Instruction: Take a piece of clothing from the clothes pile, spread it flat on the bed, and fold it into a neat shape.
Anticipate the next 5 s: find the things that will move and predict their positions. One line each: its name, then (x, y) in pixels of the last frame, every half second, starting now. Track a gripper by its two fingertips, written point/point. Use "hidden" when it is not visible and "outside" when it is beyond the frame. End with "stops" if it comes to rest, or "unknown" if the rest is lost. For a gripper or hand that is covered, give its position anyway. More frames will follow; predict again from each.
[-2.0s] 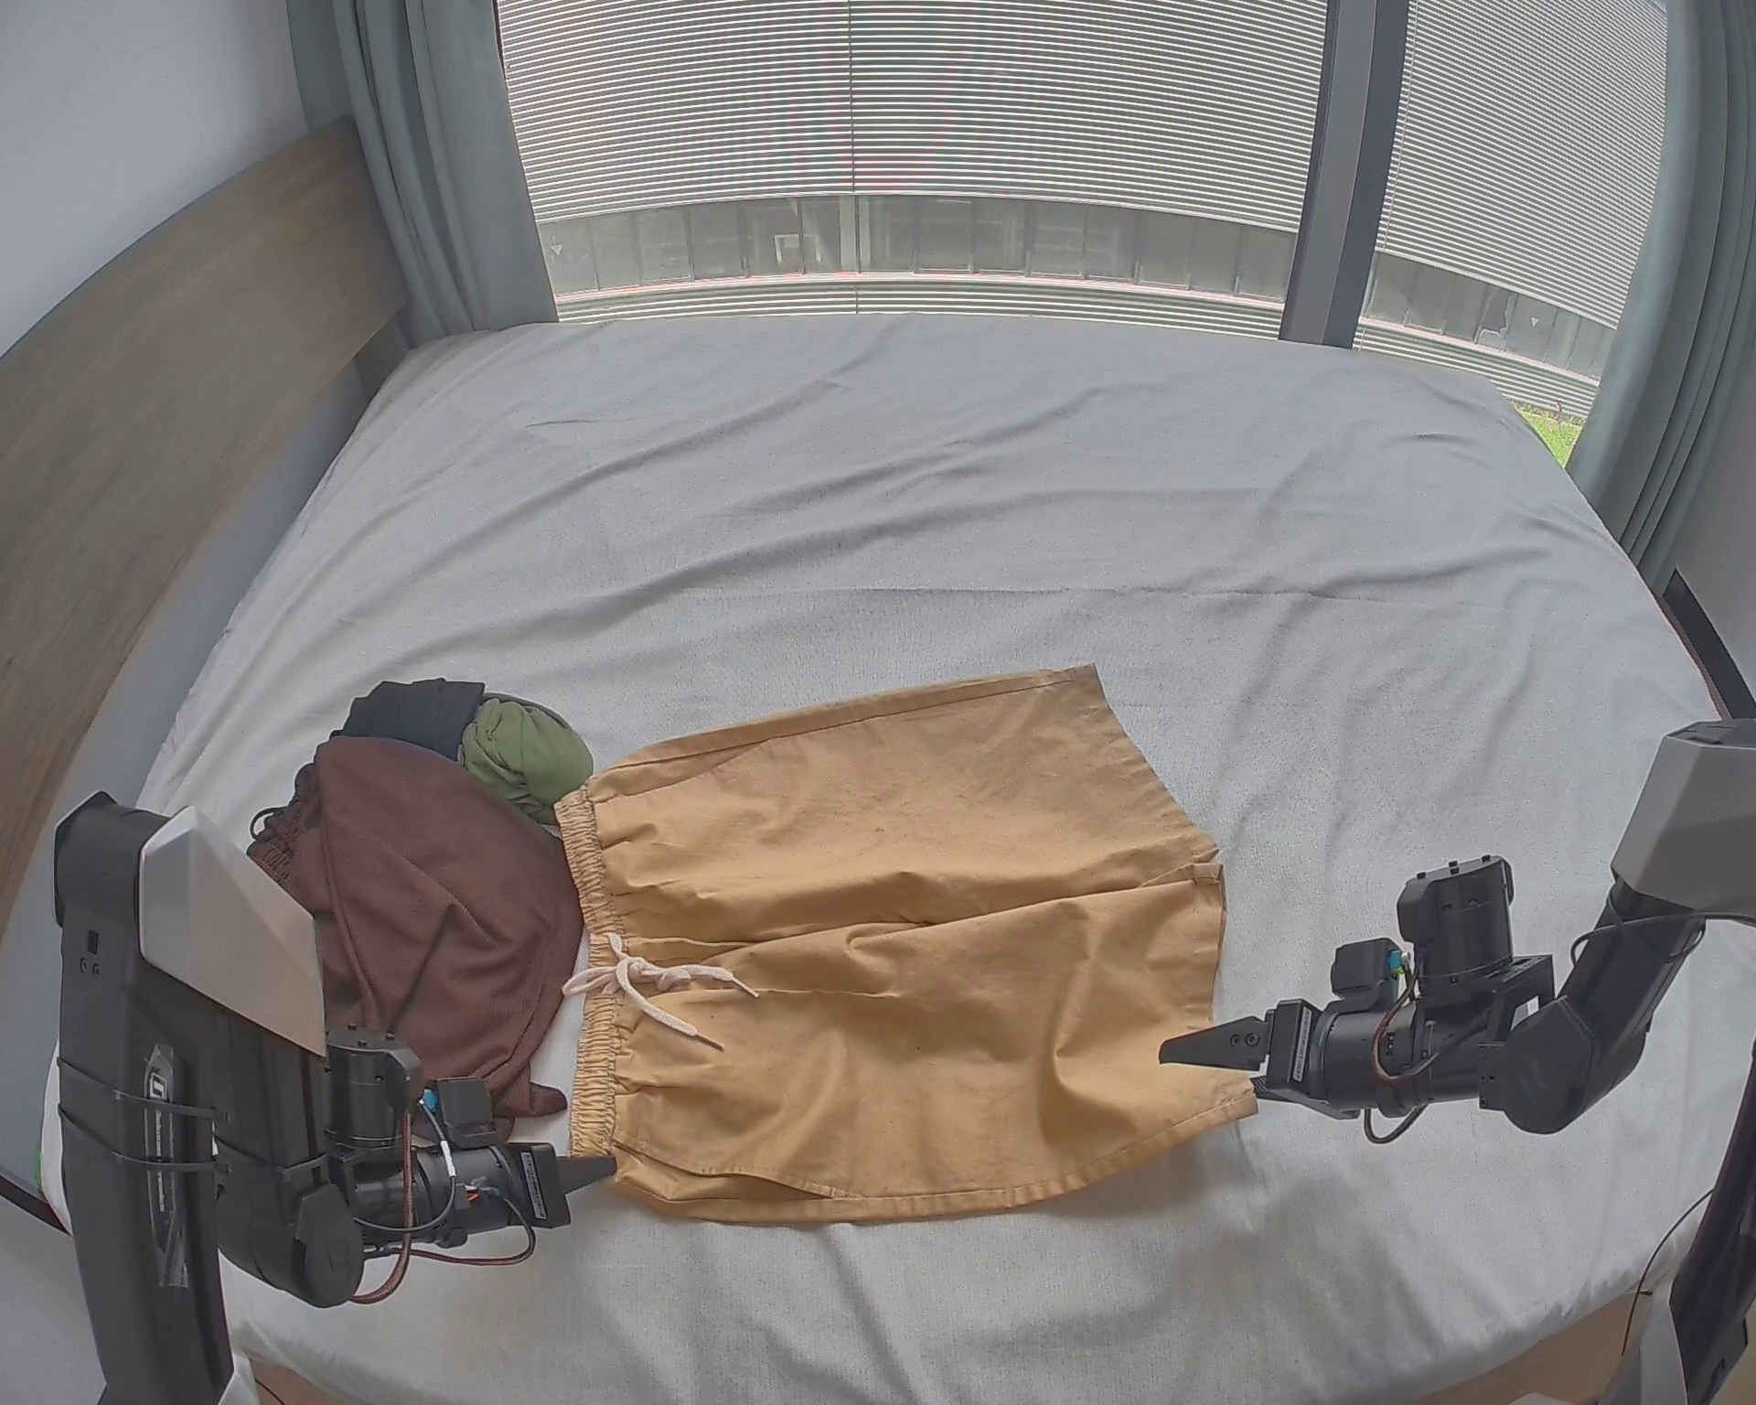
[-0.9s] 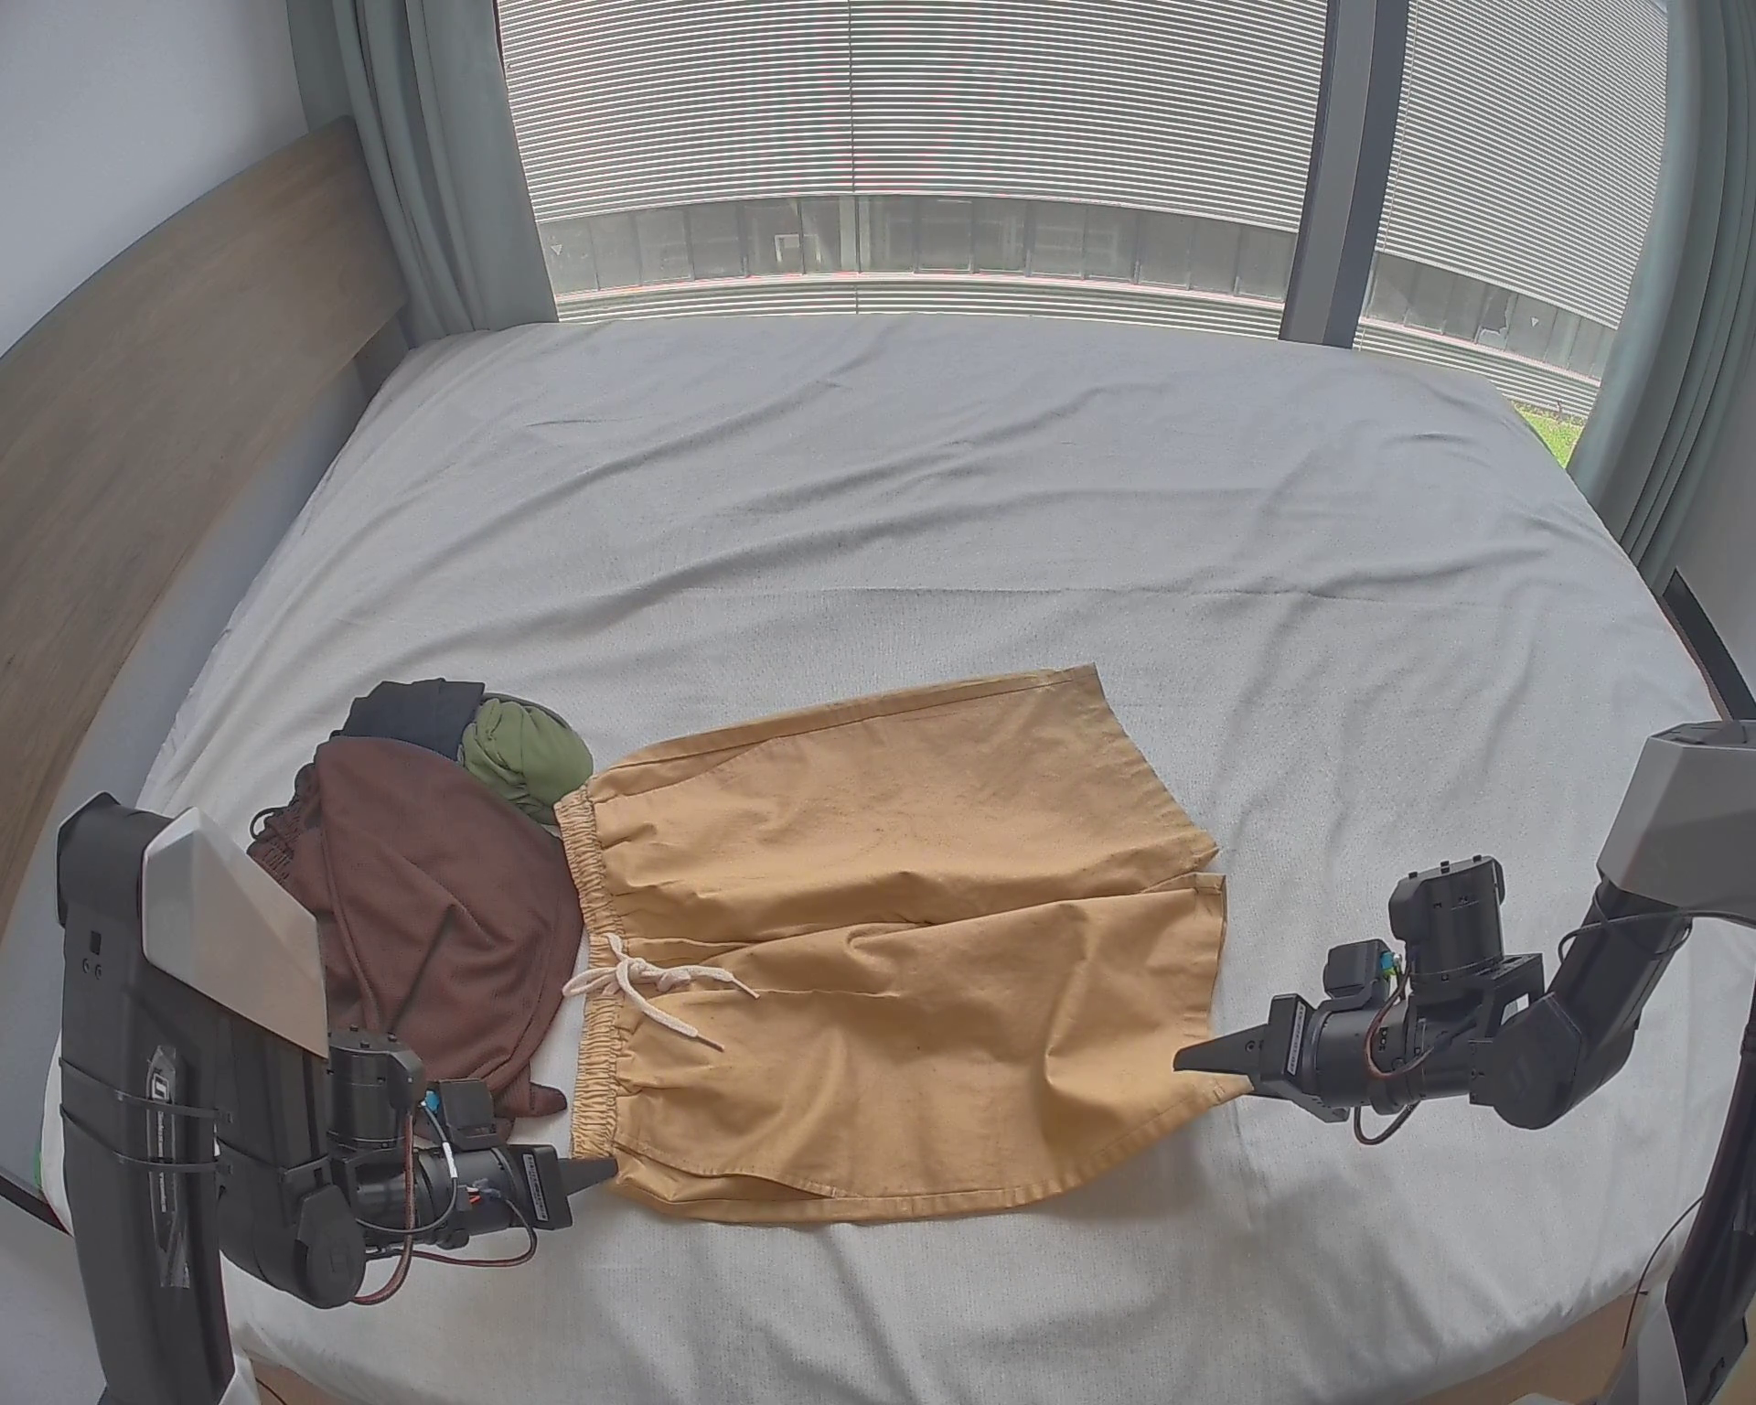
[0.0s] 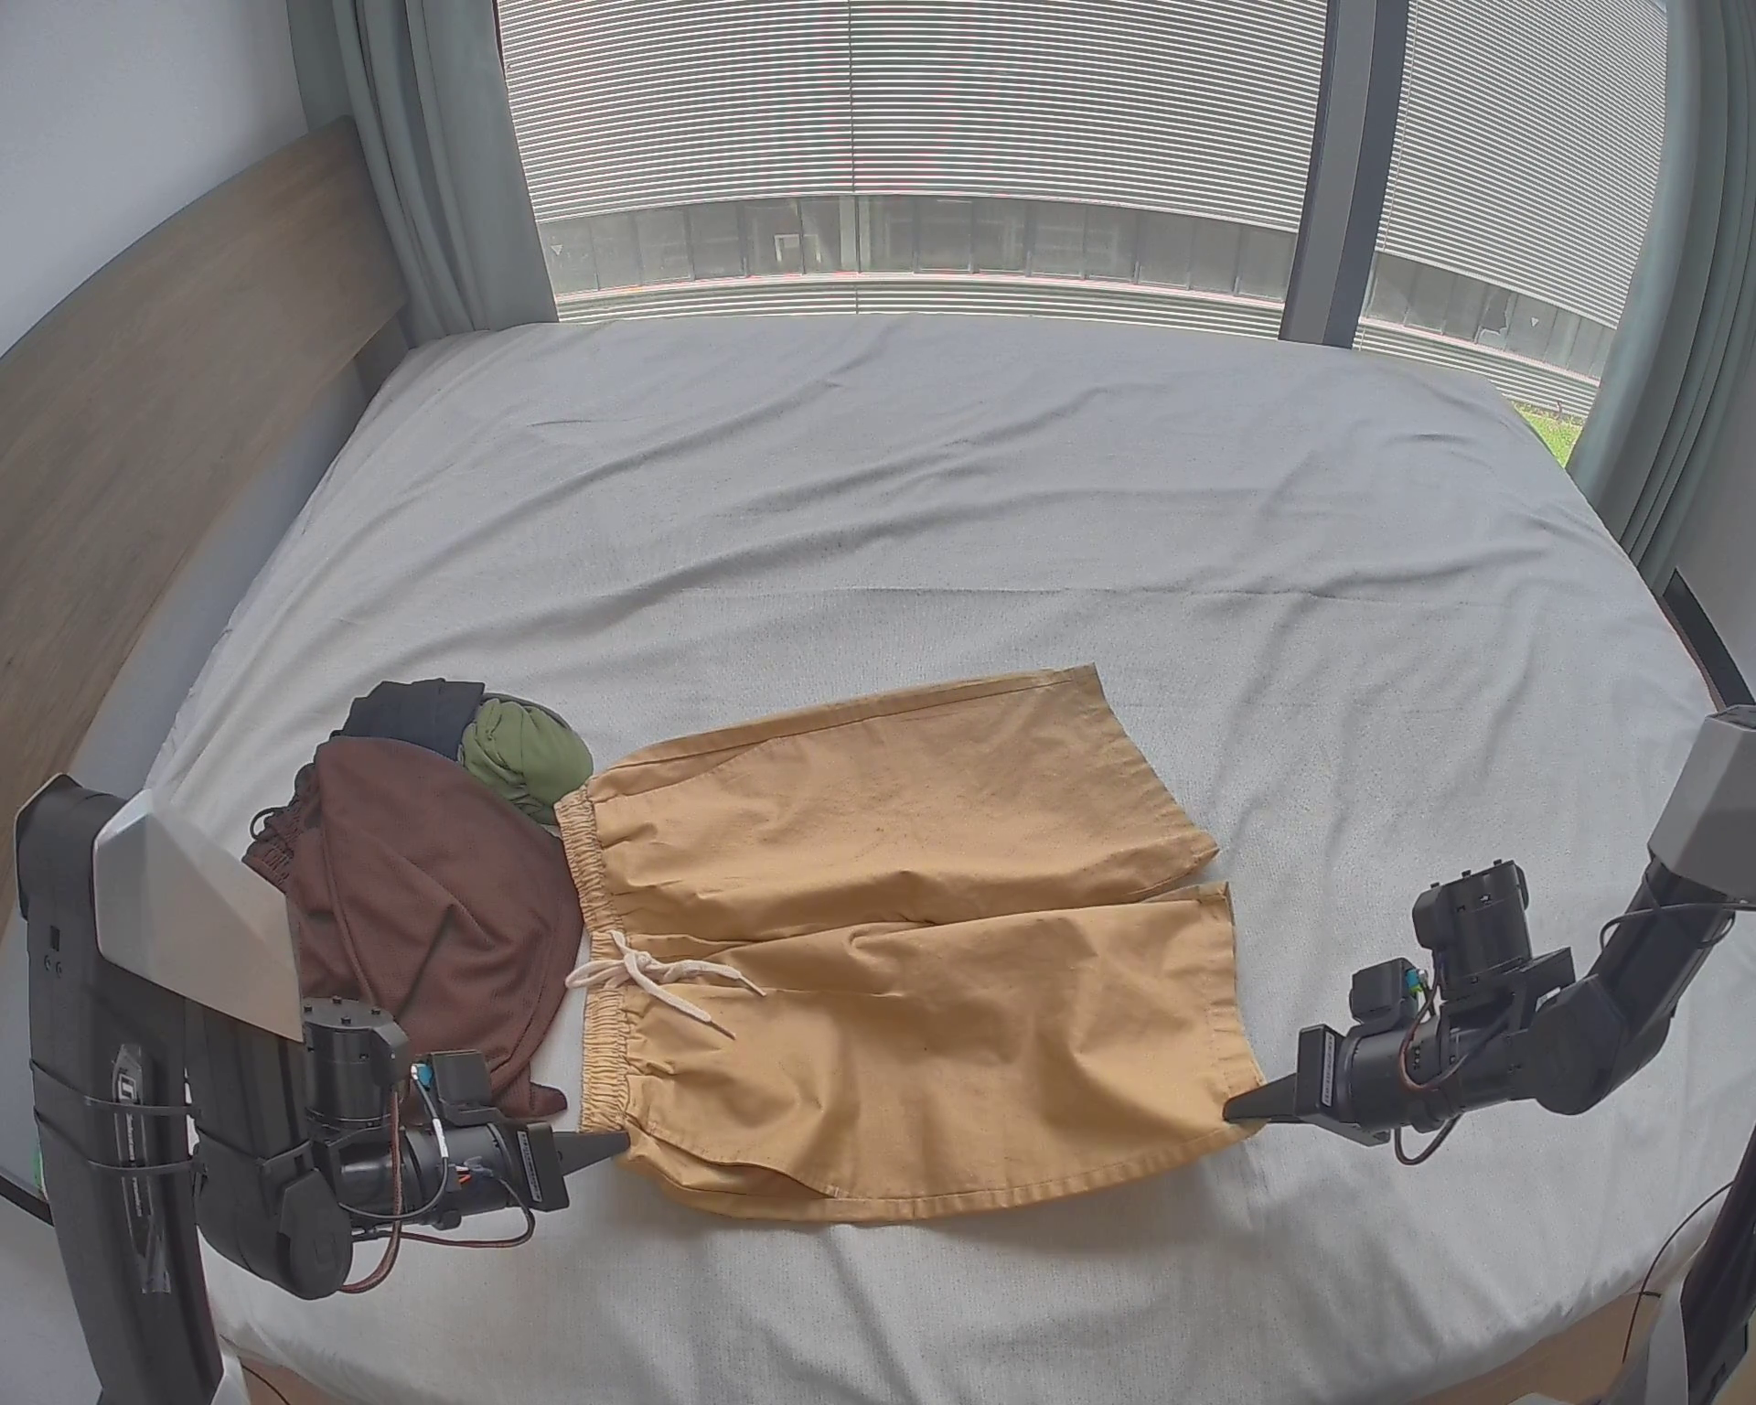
tan drawstring shorts: (905, 960) (917, 982) (927, 998) (936, 1010) (929, 993) (923, 948) (925, 904) (929, 884) (925, 870) (919, 856) (915, 846)
robot's left gripper: (618, 1139)/(624, 1140) (615, 1170)/(620, 1171) (628, 1217)/(634, 1218) (629, 1235)/(635, 1236) (637, 1211)/(643, 1213) (645, 1146)/(651, 1146) (633, 1057)/(639, 1057) (620, 992)/(625, 989) (615, 957)/(621, 954) (600, 925)/(605, 922) (590, 897)/(595, 893)
robot's right gripper: (1225, 1101)/(1230, 1103) (1274, 1104)/(1278, 1105) (1295, 1124)/(1299, 1125) (1307, 1148)/(1311, 1148) (1315, 1108)/(1319, 1108) (1318, 946)/(1322, 947) (1311, 835)/(1315, 836) (1270, 745)/(1275, 746) (1228, 680)/(1232, 681) (1207, 624)/(1211, 626) (1188, 594)/(1193, 595)

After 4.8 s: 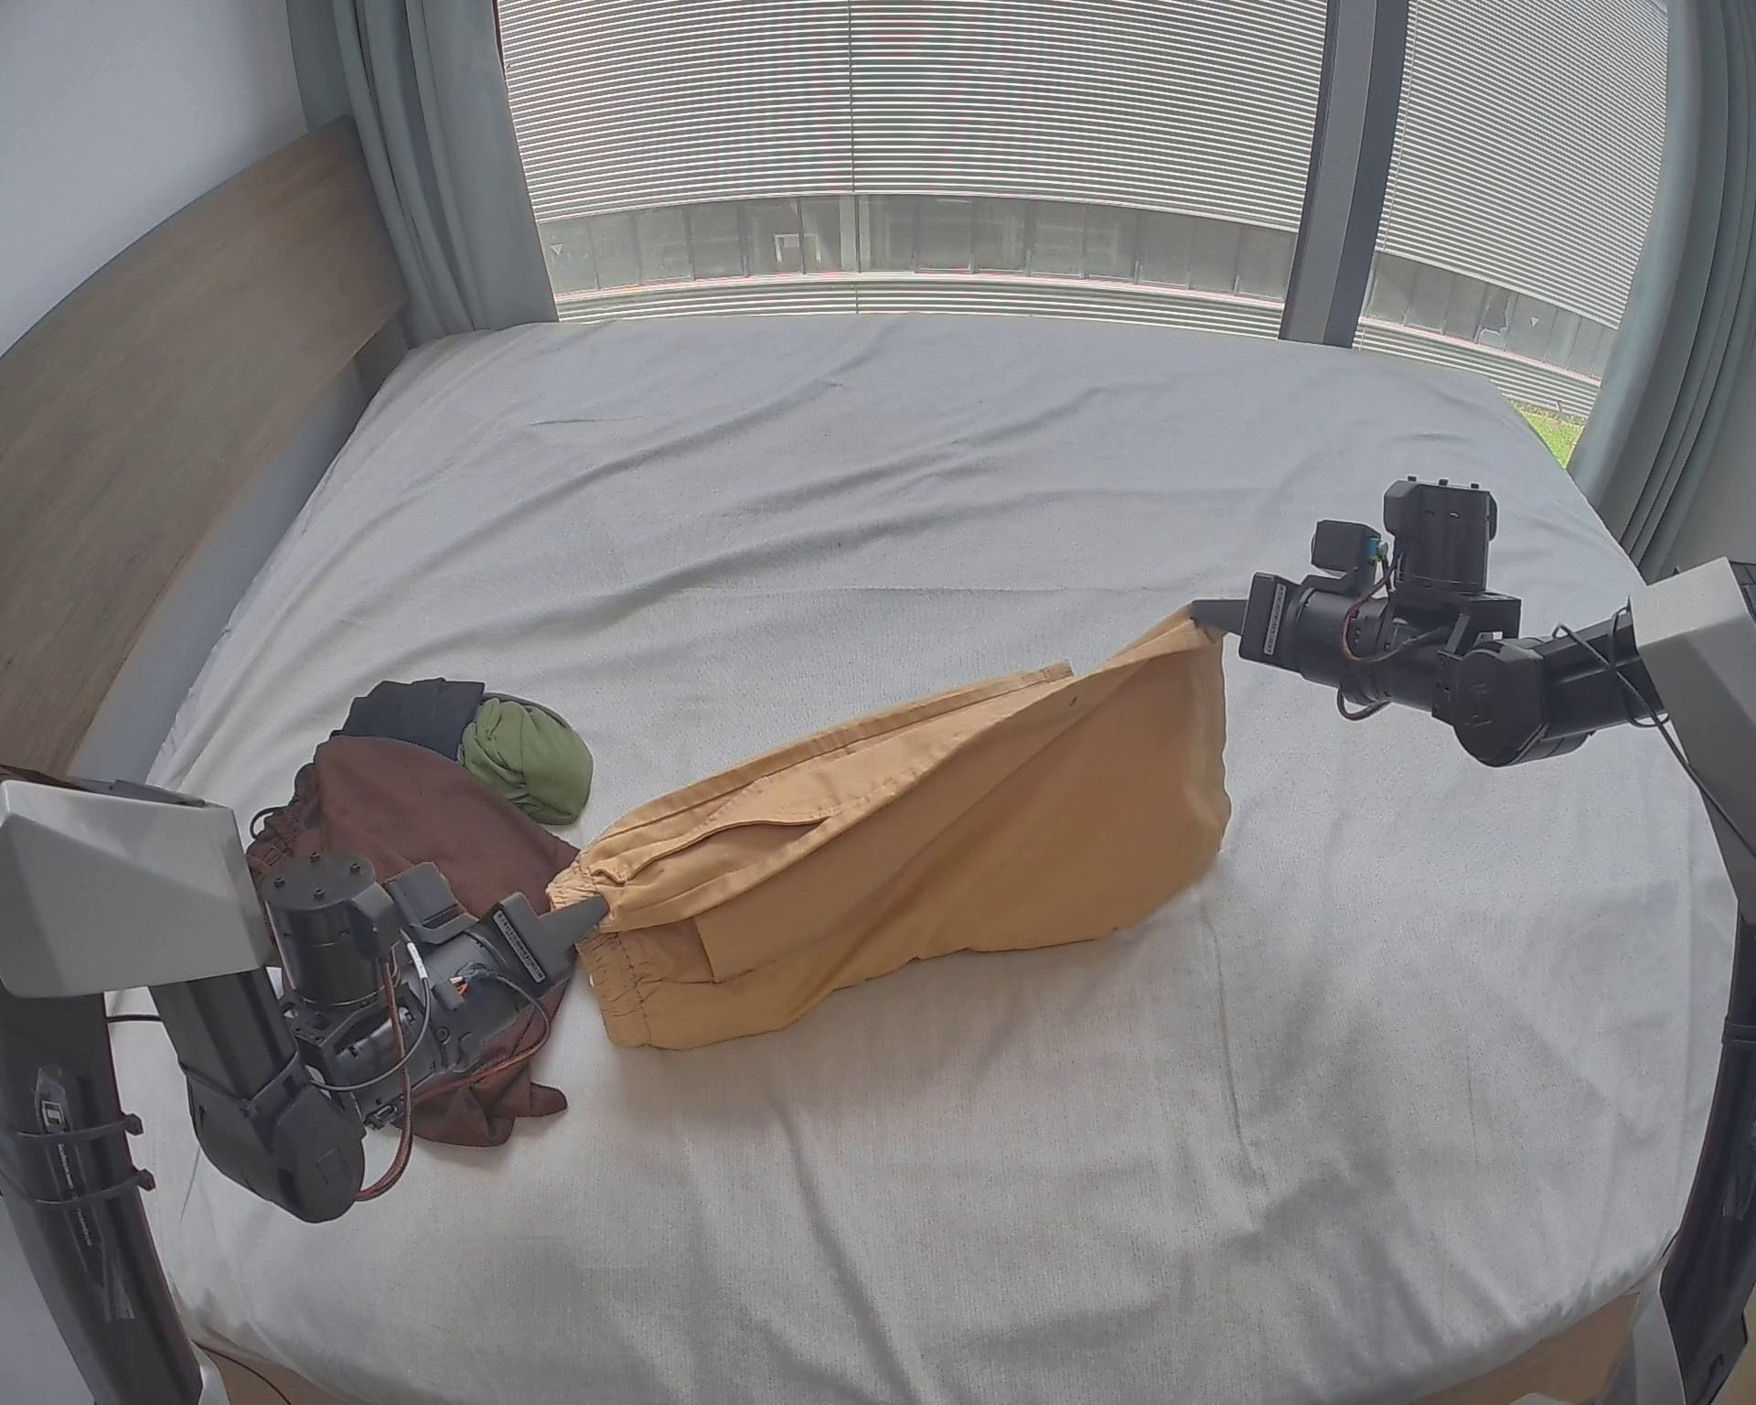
robot's left gripper: (596, 907)/(601, 903) (586, 892)/(591, 888) (560, 886)/(565, 882) (550, 887)/(555, 883) (553, 882)/(557, 877) (503, 897)/(566, 834) (515, 894)/(579, 832) (576, 929)/(660, 890) (584, 941)/(674, 914) stops
robot's right gripper: (1199, 606)/(1204, 607) (1167, 607)/(1171, 608) (1138, 613)/(1143, 614) (1122, 619)/(1127, 620) (1108, 625)/(1113, 626) (1068, 604)/(1149, 617) (1082, 658)/(1170, 672) (1106, 759)/(1196, 771) (1103, 829)/(1186, 845) (1080, 886)/(1161, 904) (1041, 905)/(1119, 931)

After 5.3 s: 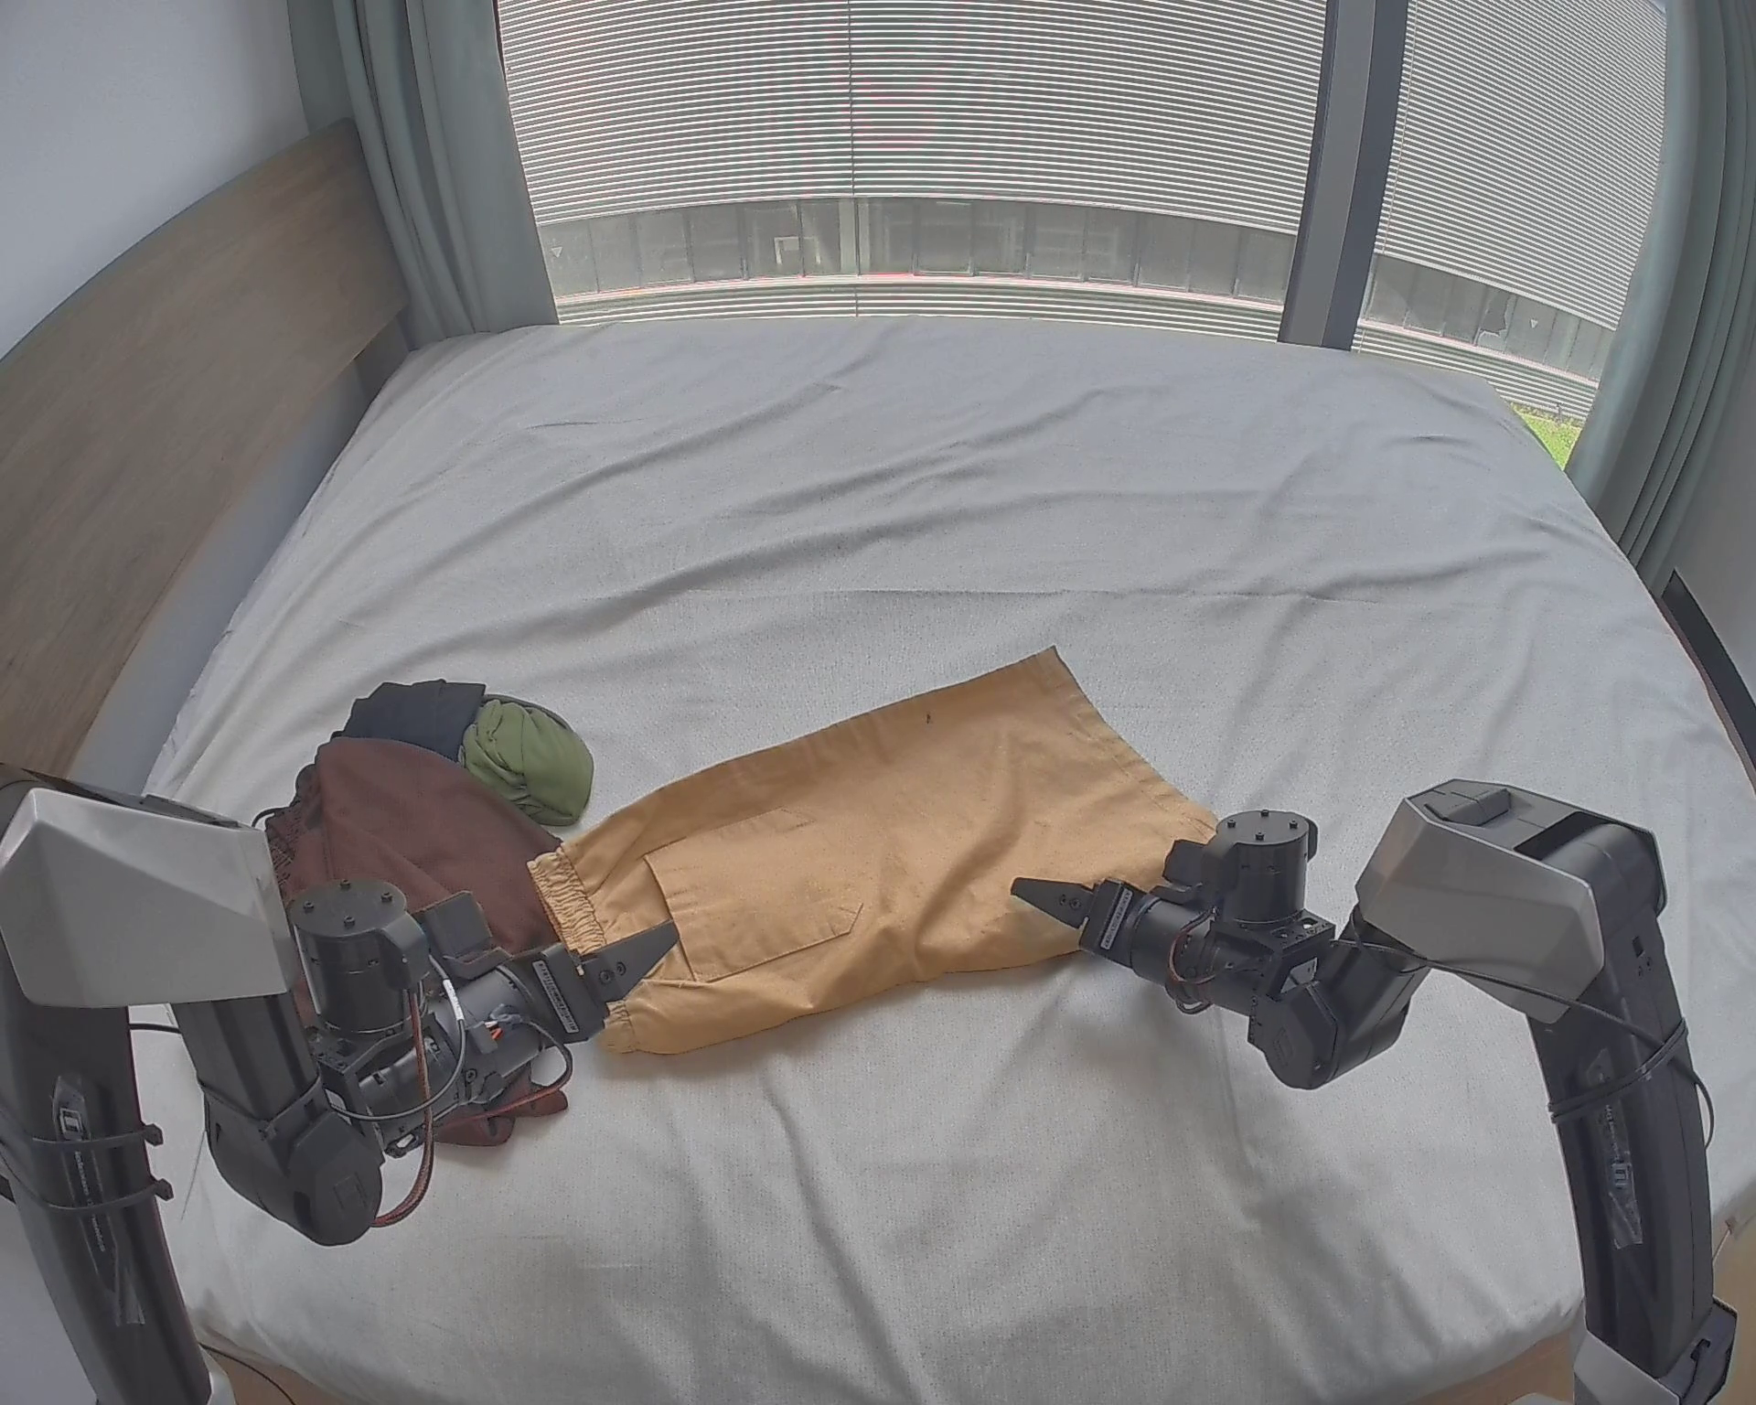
tan drawstring shorts: (889, 856) (889, 856) (889, 858) (914, 885) (951, 938) (990, 1002) stops
robot's left gripper: (577, 952)/(669, 929) (577, 953)/(669, 929) (578, 955)/(670, 931) (576, 955)/(668, 931) (573, 954)/(665, 929) (582, 965)/(675, 941) (586, 971)/(679, 948) (599, 986)/(691, 962) (623, 1006)/(708, 967) (625, 1032)/(709, 990) (631, 1068)/(714, 1027)
robot's right gripper: (1019, 888)/(1093, 921) (988, 868)/(1055, 899) (1004, 895)/(1030, 907) (1030, 921)/(1034, 923) (1084, 1005)/(1089, 1007) (1145, 1078)/(1150, 1079) (1114, 1118)/(1195, 1122) (1121, 1161)/(1214, 1154) (1058, 1036)/(1151, 1026) (1038, 951)/(1120, 950) (1051, 943)/(1132, 944)

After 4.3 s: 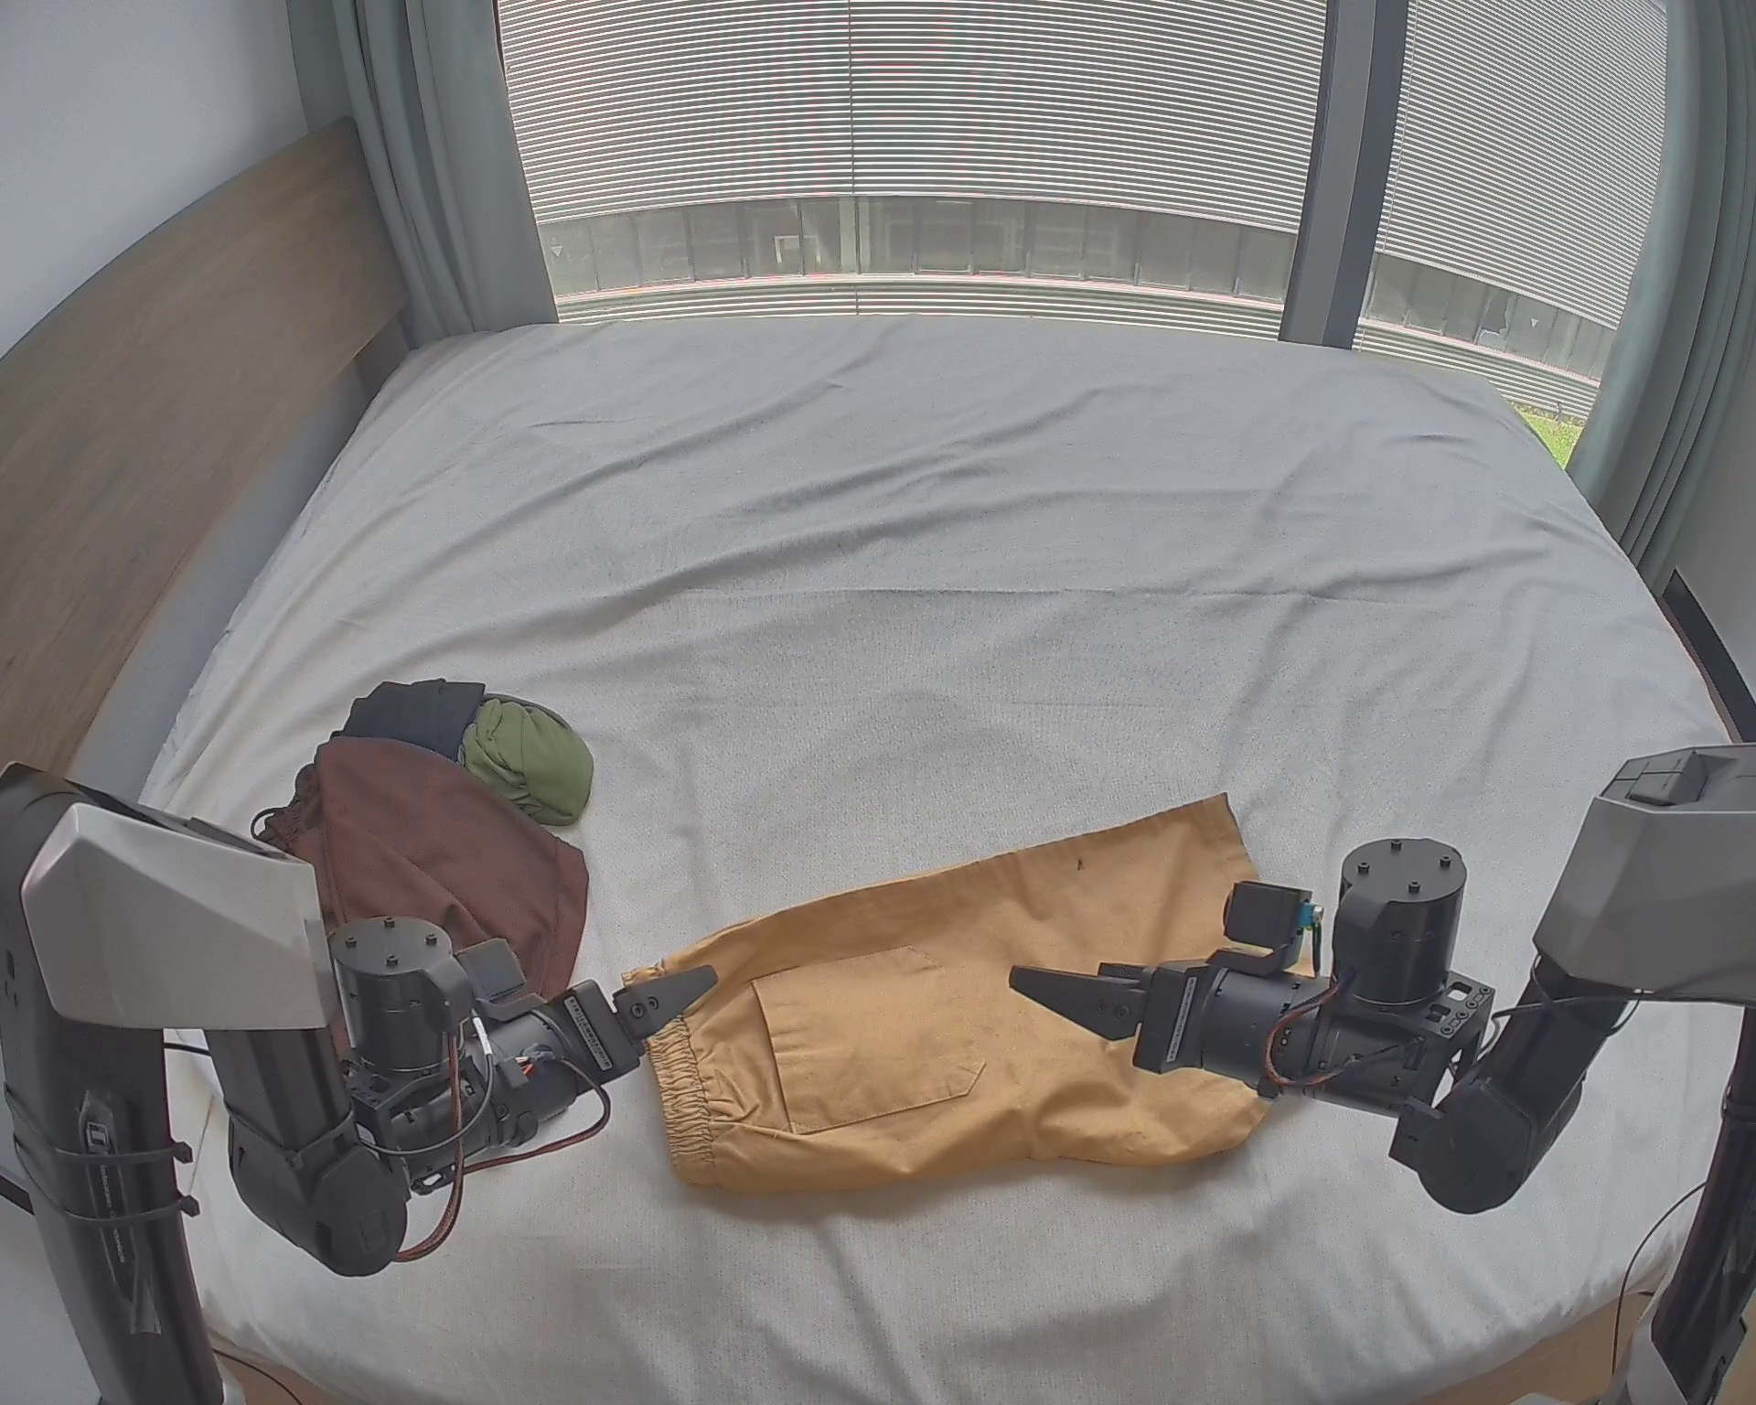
tan drawstring shorts: (999, 1013) (999, 1013) (999, 1013) (999, 1013) (995, 1012) (979, 1008) (964, 1005) (935, 1005) (903, 1006) (871, 1007) (905, 999)
robot's left gripper: (626, 1016)/(708, 973) (629, 1056)/(712, 1016) (641, 1077)/(720, 1032) (683, 1059)/(764, 1015) (699, 1050)/(772, 1008) (708, 1030)/(718, 1024) (684, 1018)/(694, 1011) (636, 1008)/(645, 1001) (565, 997)/(574, 990) (577, 992)/(586, 985) (687, 932)/(696, 925)
robot's right gripper: (1019, 968)/(1106, 964) (1049, 942)/(1130, 943) (1057, 938)/(1138, 939) (1058, 927)/(1138, 928) (1056, 926)/(1136, 927) (1058, 924)/(1138, 925) (1059, 924)/(1139, 925) (1060, 923)/(1140, 924) (1059, 923)/(1139, 924) (1060, 921)/(1140, 922) (1086, 895)/(1163, 901)

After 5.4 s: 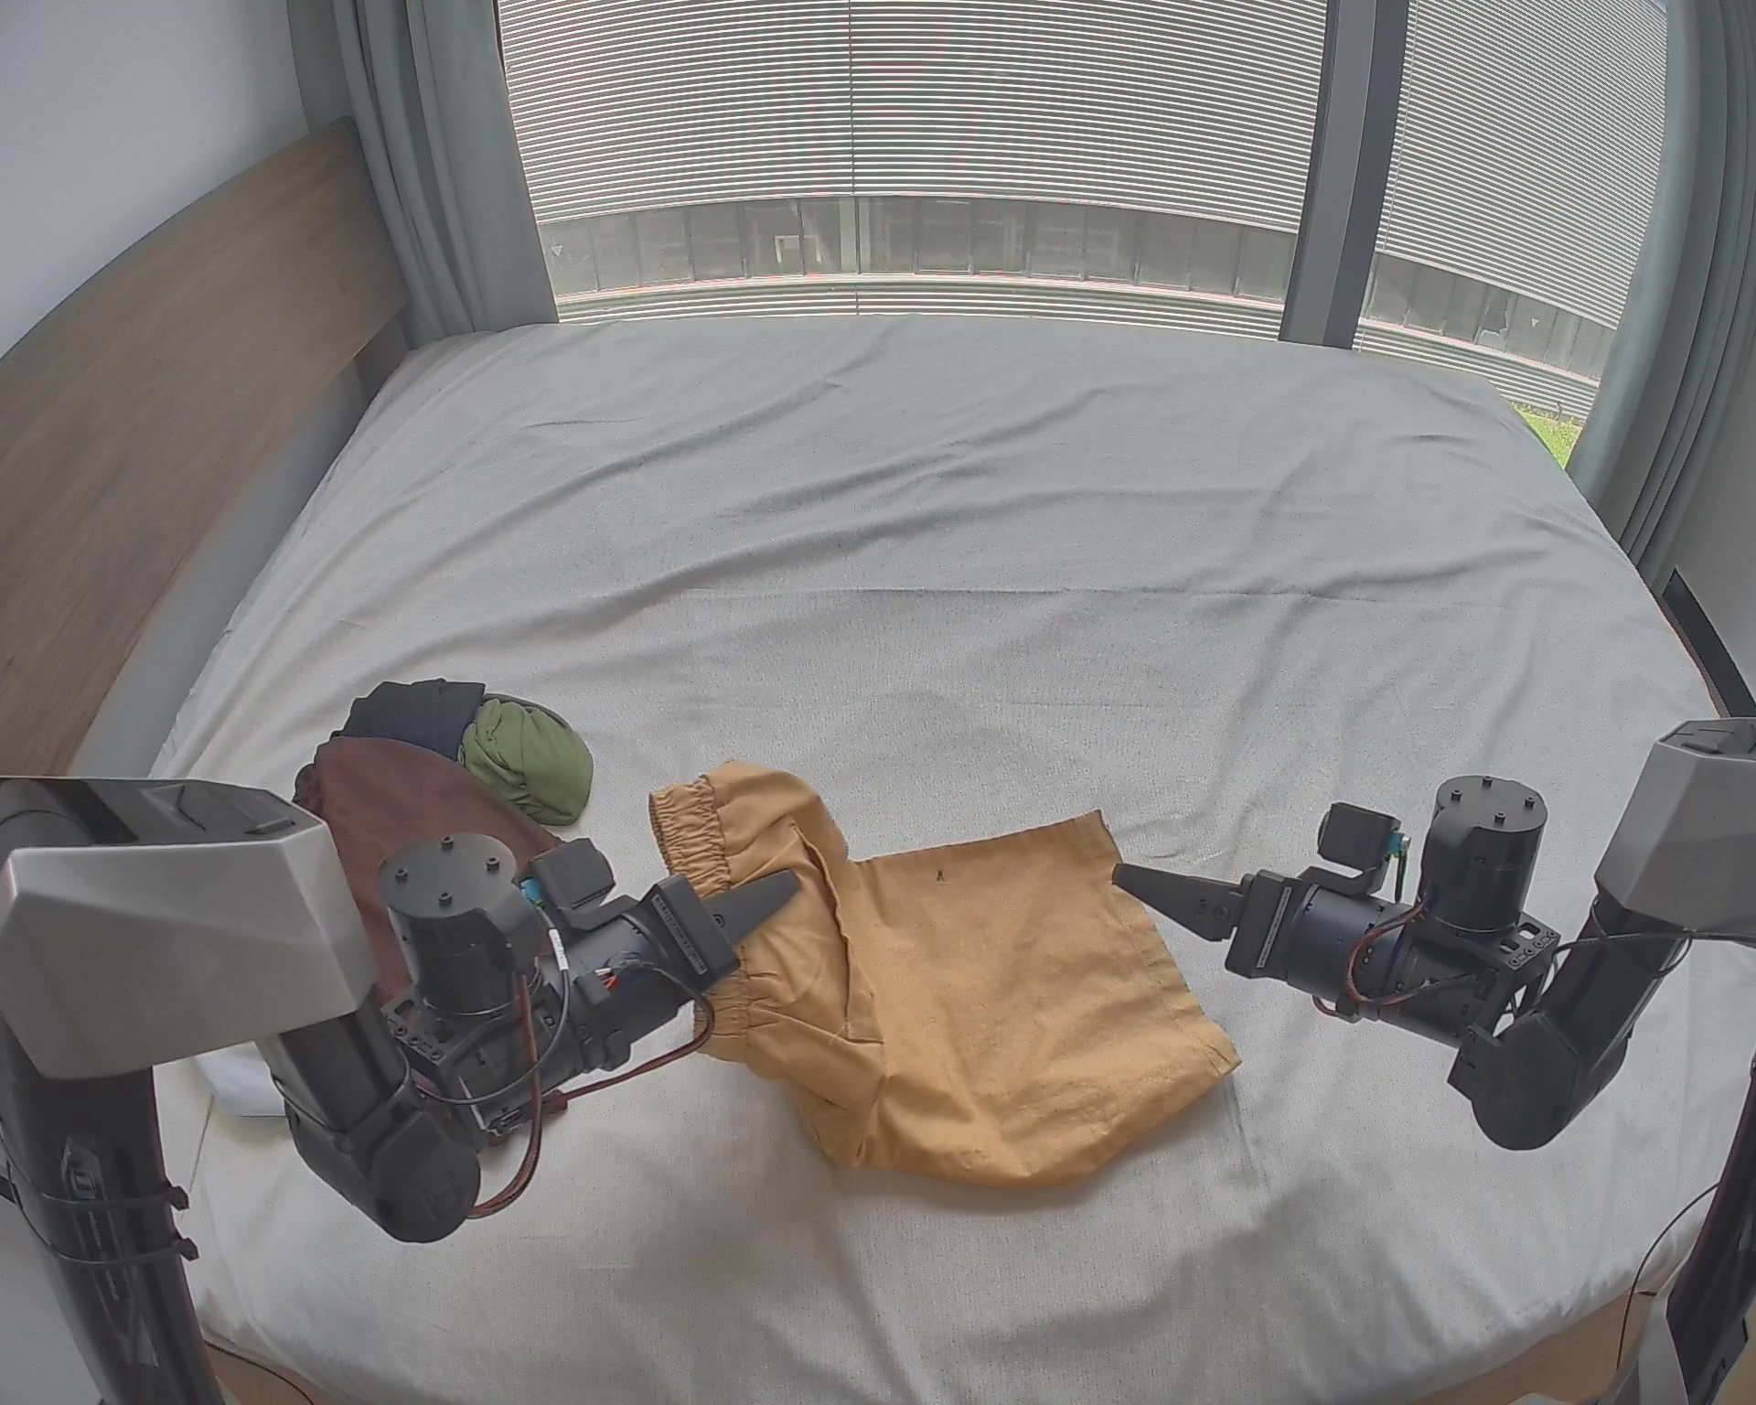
tan drawstring shorts: (949, 988) (996, 988) (1012, 991) (1021, 996) (1029, 1000) stops
robot's left gripper: (782, 886)/(791, 878) (891, 885)/(900, 878) (984, 893)/(993, 886) (1010, 918)/(1018, 911) (987, 923)/(1055, 872) (947, 937)/(1018, 879) (802, 946)/(875, 896) (617, 913)/(674, 895) (527, 926)/(618, 1020) (525, 1010)/(614, 1103) (531, 1018)/(619, 1111)
robot's right gripper: (1122, 865)/(1195, 877) (1169, 816)/(1238, 835) (1202, 792)/(1266, 815) (1203, 789)/(1267, 812) (1202, 788)/(1266, 811) (1199, 795)/(1263, 817) (1186, 811)/(1251, 832) (1172, 836)/(1239, 853) (1173, 857)/(1241, 874) (1204, 965)/(1278, 970) (1179, 1044)/(1253, 1050)

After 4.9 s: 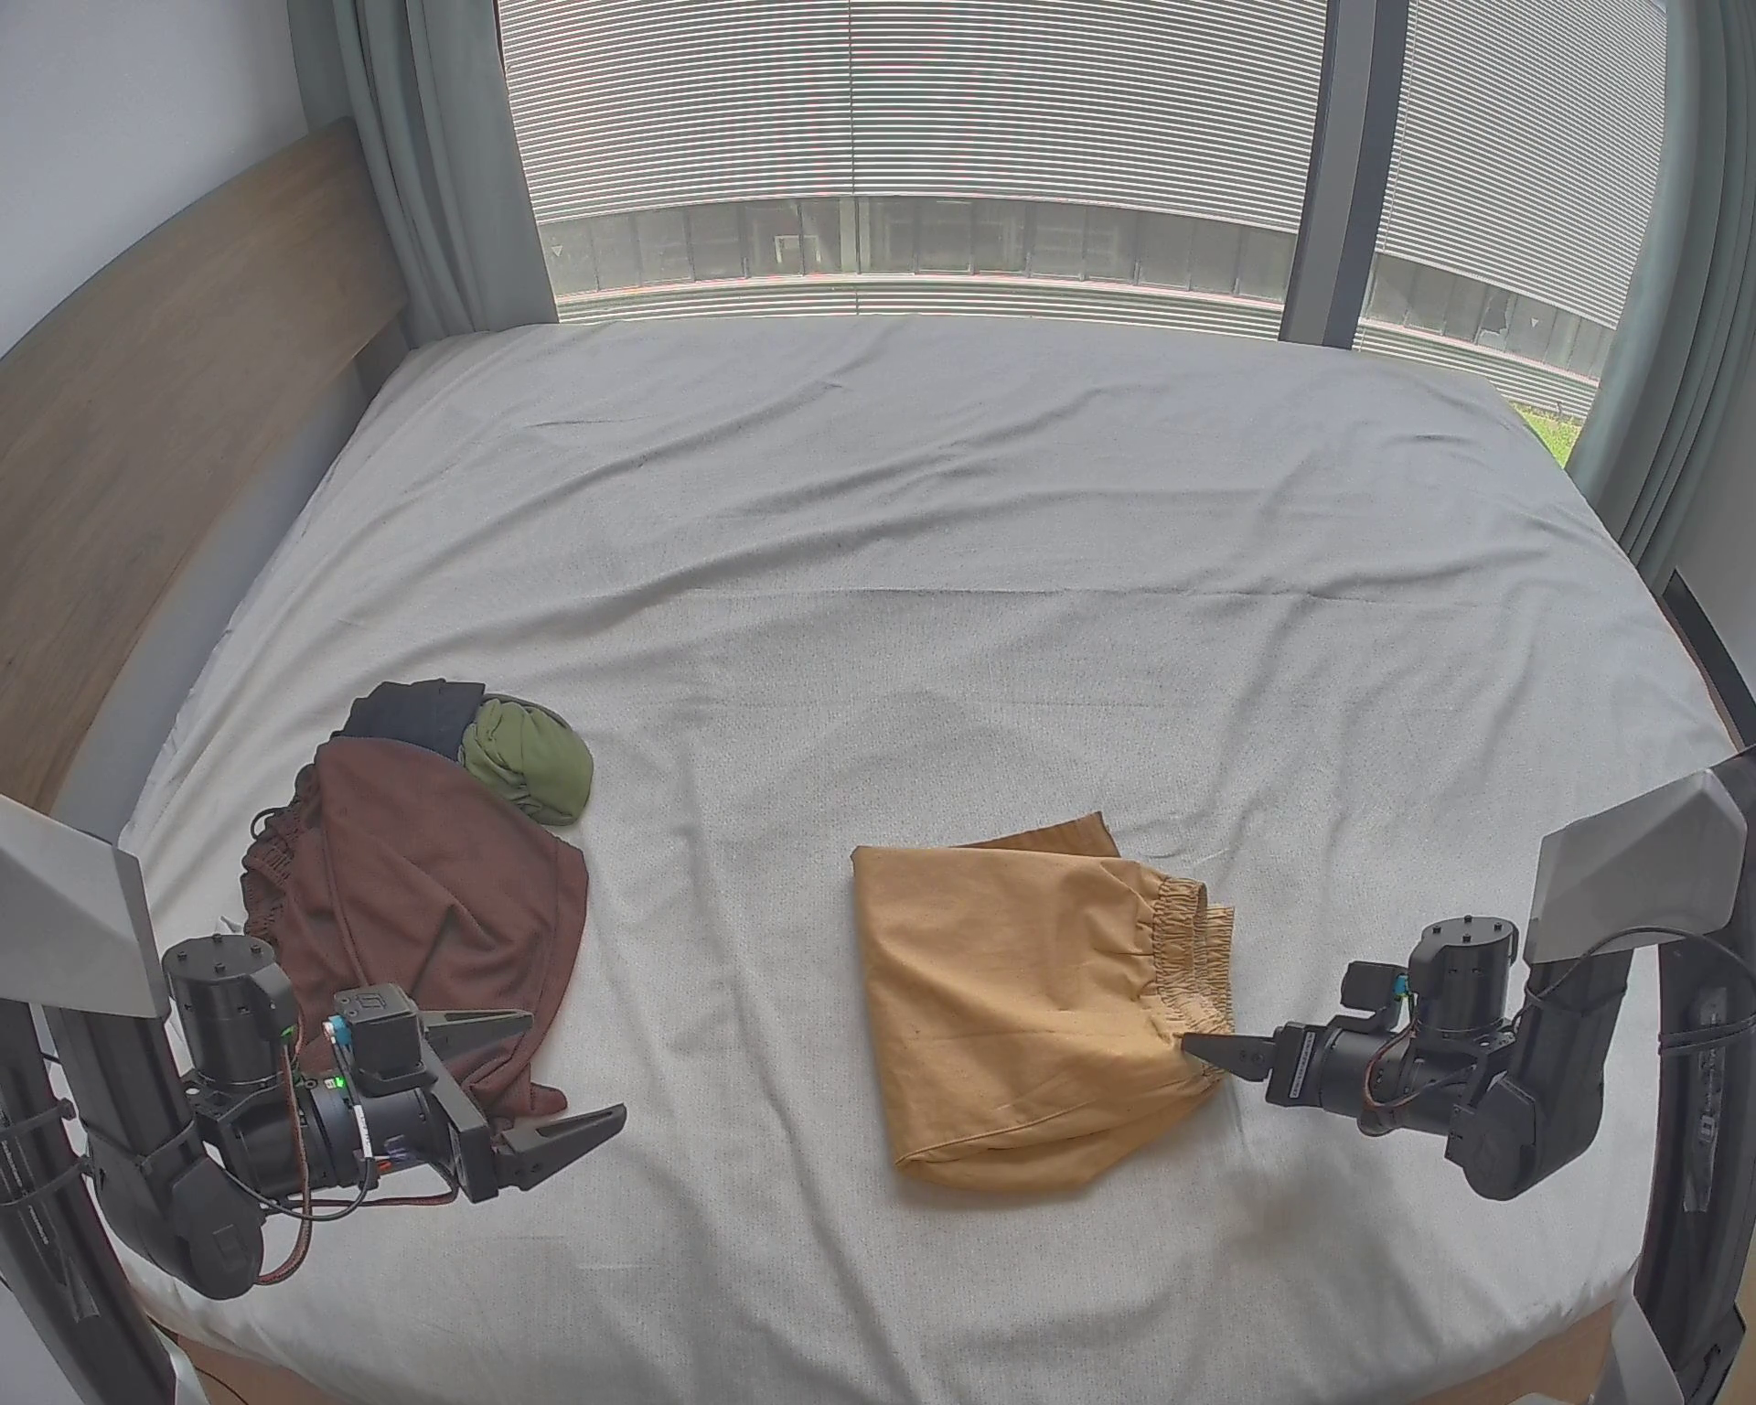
tan drawstring shorts: (1037, 1004) (1037, 1004) (1037, 1004) (1033, 1003) (1014, 976) (1014, 902) (998, 807) (962, 716) (944, 693) (910, 701) (920, 761)
robot's right gripper: (1189, 1032)/(1264, 1038) (1136, 1038)/(1206, 1059) (1117, 1031)/(1188, 1055) (1137, 1029)/(1151, 1034) (1090, 982)/(1105, 986) (1071, 851)/(1084, 856) (1047, 747)/(1060, 753) (1012, 619)/(1025, 630) (987, 604)/(1001, 614) (938, 595)/(952, 605) (994, 675)/(1006, 683)

